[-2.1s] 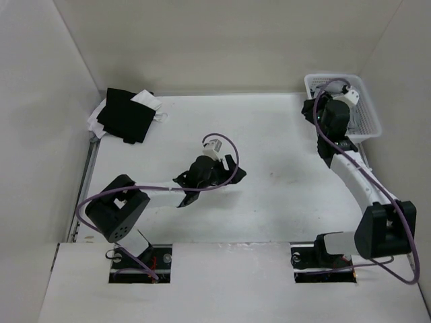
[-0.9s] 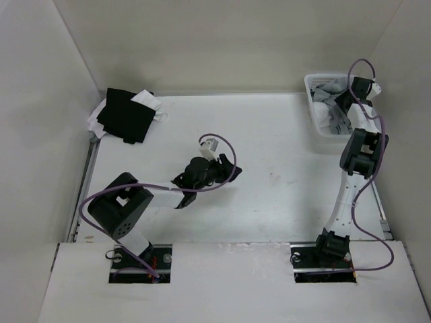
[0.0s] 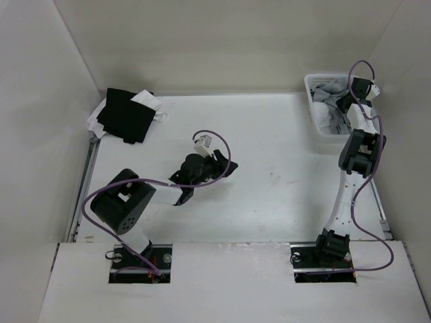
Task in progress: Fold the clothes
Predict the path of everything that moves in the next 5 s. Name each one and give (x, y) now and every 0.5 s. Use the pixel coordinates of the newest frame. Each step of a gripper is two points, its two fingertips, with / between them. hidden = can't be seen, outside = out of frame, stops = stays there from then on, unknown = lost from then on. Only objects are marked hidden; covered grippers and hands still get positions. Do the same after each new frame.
grey tank top: (336, 106) (337, 104) (290, 112) (266, 144) (243, 178) (240, 183) (232, 185) (229, 193) (228, 195) (226, 192) (219, 173)
robot's left gripper: (230, 165)/(237, 164) (230, 165)/(237, 164) (210, 152)/(217, 150) (172, 156)/(179, 151) (203, 192)/(211, 192) (224, 205)/(231, 207) (211, 187)/(215, 187) (206, 137)/(209, 134) (212, 135)/(216, 133) (208, 202)/(210, 202) (201, 192)/(203, 191)
robot's right gripper: (341, 107)/(341, 107) (350, 75)/(350, 75) (312, 48)/(312, 48) (228, 199)/(235, 198) (247, 204)/(253, 204) (281, 160)/(283, 161) (255, 183)/(255, 183) (210, 231)/(212, 230) (228, 180)/(230, 180) (225, 172)/(225, 172) (246, 153)/(246, 153)

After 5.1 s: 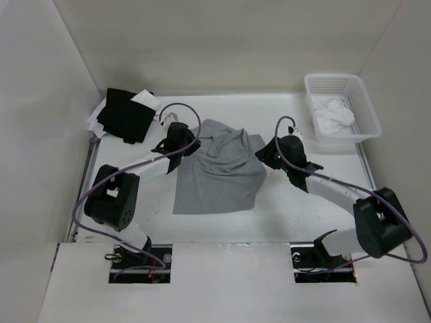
robot's left gripper: (197, 144)/(200, 142) (179, 190)/(183, 188) (182, 195)/(186, 193) (178, 189)/(182, 187) (189, 194)/(193, 192) (192, 194)/(196, 193) (183, 189)/(187, 187) (179, 185)/(183, 183) (170, 179)/(171, 179) (161, 208)/(166, 203) (166, 209)/(171, 205)
robot's right gripper: (257, 153)/(261, 156) (260, 187)/(267, 191) (262, 189)/(262, 189) (248, 173)/(248, 174) (256, 192)/(264, 194) (260, 192)/(260, 192) (254, 182)/(254, 182) (236, 158)/(238, 159) (257, 175)/(257, 175) (253, 168)/(254, 168) (252, 169)/(252, 170)

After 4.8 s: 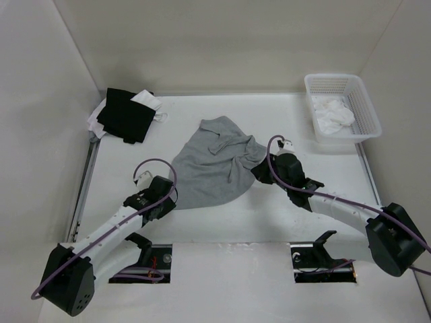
grey tank top: (213, 166) (213, 166) (214, 165) (213, 165) (213, 164) (212, 164) (215, 162) (225, 150) (209, 148) (213, 133) (217, 119)
robot's left gripper: (166, 209)/(171, 205) (169, 205)/(172, 203) (168, 195)/(169, 195) (157, 178)/(158, 177) (163, 177)/(164, 176) (164, 176)/(165, 175) (169, 169)/(170, 168) (129, 103)/(130, 102) (108, 76)/(110, 75) (151, 70)/(152, 69) (120, 11)/(121, 10)
robot's right gripper: (252, 169)/(252, 170) (252, 170)/(252, 170) (260, 166)/(264, 167) (248, 179)/(254, 180) (244, 192)/(250, 193) (243, 191)/(245, 191) (248, 182)/(248, 182) (320, 122)/(320, 122) (319, 84)/(319, 84) (270, 60)/(270, 60) (301, 16)/(301, 16)

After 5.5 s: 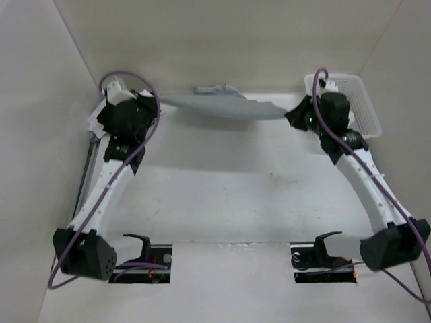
grey tank top: (221, 105) (210, 156) (208, 175) (211, 160) (211, 149) (211, 145) (211, 145) (211, 145) (211, 145) (211, 156) (214, 175)
robot's left gripper: (153, 96)/(154, 96) (145, 167)/(146, 166) (149, 183)/(150, 182) (157, 133)/(158, 132) (158, 119)/(162, 114) (163, 164)/(169, 159) (163, 178)/(167, 173) (166, 176)/(167, 174) (164, 171)/(165, 170) (145, 149)/(146, 148) (135, 154)/(136, 154)
robot's right gripper: (286, 112)/(286, 112) (272, 190)/(272, 190) (264, 202)/(264, 202) (259, 123)/(259, 123) (249, 109)/(254, 112) (257, 148)/(258, 149) (257, 167)/(263, 170) (255, 166)/(259, 169) (257, 167)/(257, 167) (272, 164)/(272, 164) (286, 172)/(286, 172)

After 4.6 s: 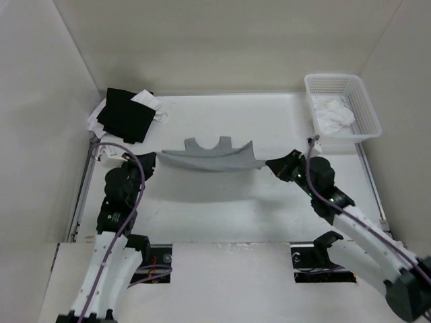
grey tank top: (211, 157) (215, 178) (218, 191) (217, 169) (215, 171) (213, 179) (215, 180) (217, 180) stops
robot's left gripper: (152, 153)/(153, 152) (128, 153)/(129, 152) (164, 159)/(165, 158) (168, 131)/(169, 130) (160, 162)/(161, 161) (154, 183)/(156, 180) (195, 175)/(198, 173) (204, 175)/(208, 173) (200, 167)/(203, 166) (186, 168)/(190, 167) (179, 167)/(182, 165)
robot's right gripper: (267, 161)/(267, 161) (296, 172)/(296, 172) (269, 155)/(269, 155) (268, 133)/(268, 133) (267, 170)/(267, 170) (260, 198)/(262, 198) (260, 189)/(267, 192) (257, 185)/(257, 185) (268, 174)/(268, 174) (228, 158)/(228, 158) (194, 165)/(201, 167)

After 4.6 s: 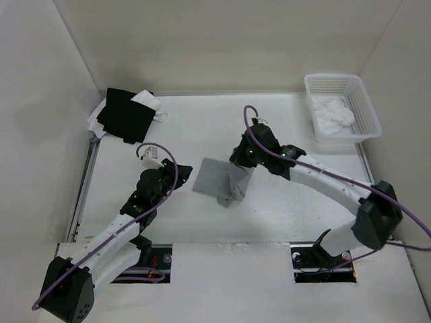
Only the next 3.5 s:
robot's left gripper: (187, 168)/(190, 167) (178, 166)/(181, 164) (209, 169)/(214, 167) (208, 156)/(212, 154) (198, 153)/(202, 150) (180, 159)/(189, 154) (163, 173)/(174, 166) (163, 177)/(173, 169)
robot's right gripper: (231, 159)/(231, 159) (196, 166)/(201, 167) (228, 167)/(228, 167) (234, 166)/(234, 166) (233, 166)/(235, 167) (244, 143)/(255, 145) (261, 153)/(276, 158) (266, 152)/(281, 159)

